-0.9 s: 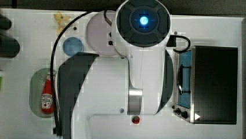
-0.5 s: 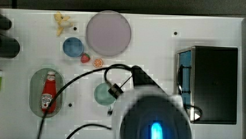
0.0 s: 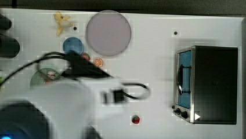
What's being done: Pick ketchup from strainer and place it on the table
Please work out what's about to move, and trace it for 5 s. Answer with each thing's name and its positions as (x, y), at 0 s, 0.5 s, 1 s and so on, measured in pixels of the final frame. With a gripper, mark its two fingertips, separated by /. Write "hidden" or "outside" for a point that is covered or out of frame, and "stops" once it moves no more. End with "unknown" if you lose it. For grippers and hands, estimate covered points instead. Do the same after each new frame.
red ketchup bottle: (49, 93) (49, 93) (49, 93) (49, 93) (49, 93) (50, 93) (50, 93) (45, 89) (85, 65) (126, 60) (147, 71)
gripper: (104, 96)/(78, 78) (64, 98)/(42, 92) (39, 96)/(18, 95) (51, 95)/(32, 94) (56, 99)/(40, 97) (56, 98)/(43, 96) (54, 100)/(41, 98) (44, 96)/(30, 93) (81, 77)/(67, 73) (142, 76)/(129, 70) (148, 81)/(137, 75)

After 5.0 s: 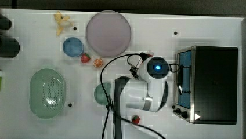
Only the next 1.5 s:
gripper: (147, 81)/(136, 75) (136, 88)/(126, 83) (140, 83)/(125, 77) (143, 74)/(124, 63)

